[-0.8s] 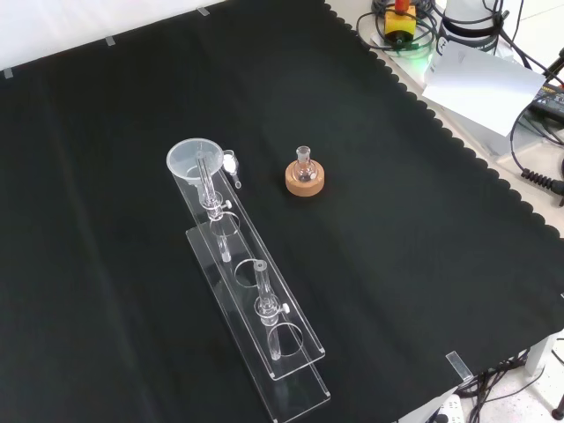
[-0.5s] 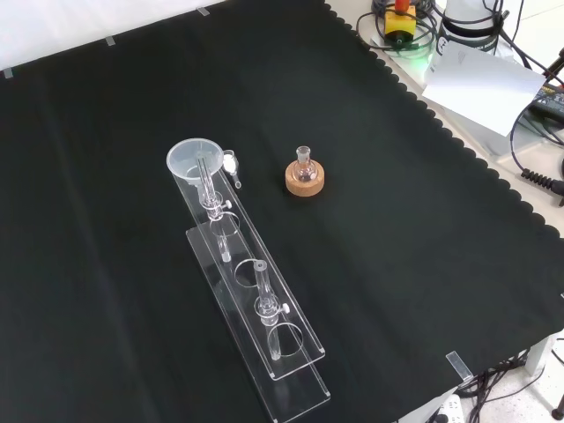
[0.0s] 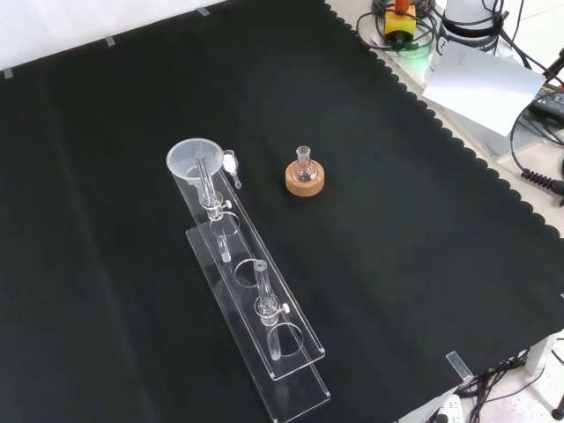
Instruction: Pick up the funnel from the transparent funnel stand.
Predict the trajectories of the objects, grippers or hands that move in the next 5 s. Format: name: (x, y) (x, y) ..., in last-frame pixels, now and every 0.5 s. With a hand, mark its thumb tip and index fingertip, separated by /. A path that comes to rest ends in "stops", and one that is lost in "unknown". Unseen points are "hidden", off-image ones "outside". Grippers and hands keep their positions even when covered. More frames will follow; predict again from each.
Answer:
white robot hand: outside outside outside outside (226, 99)/(166, 97) (241, 132)/(168, 131) (247, 148)/(165, 153) (249, 154)/(164, 163) (250, 161)/(162, 173) (245, 163)/(161, 178) (237, 164)/(159, 181)

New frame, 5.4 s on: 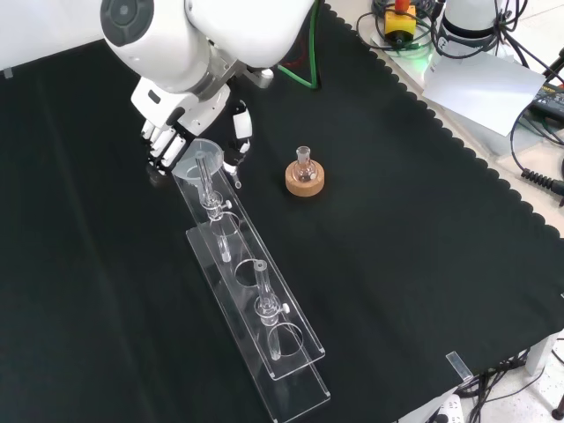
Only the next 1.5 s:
translucent plastic funnel: (196, 165) (204, 160) (209, 136) (211, 98)
white robot hand: (232, 165)/(158, 183) (240, 165)/(170, 179) (247, 143)/(172, 151) (250, 107)/(170, 109)

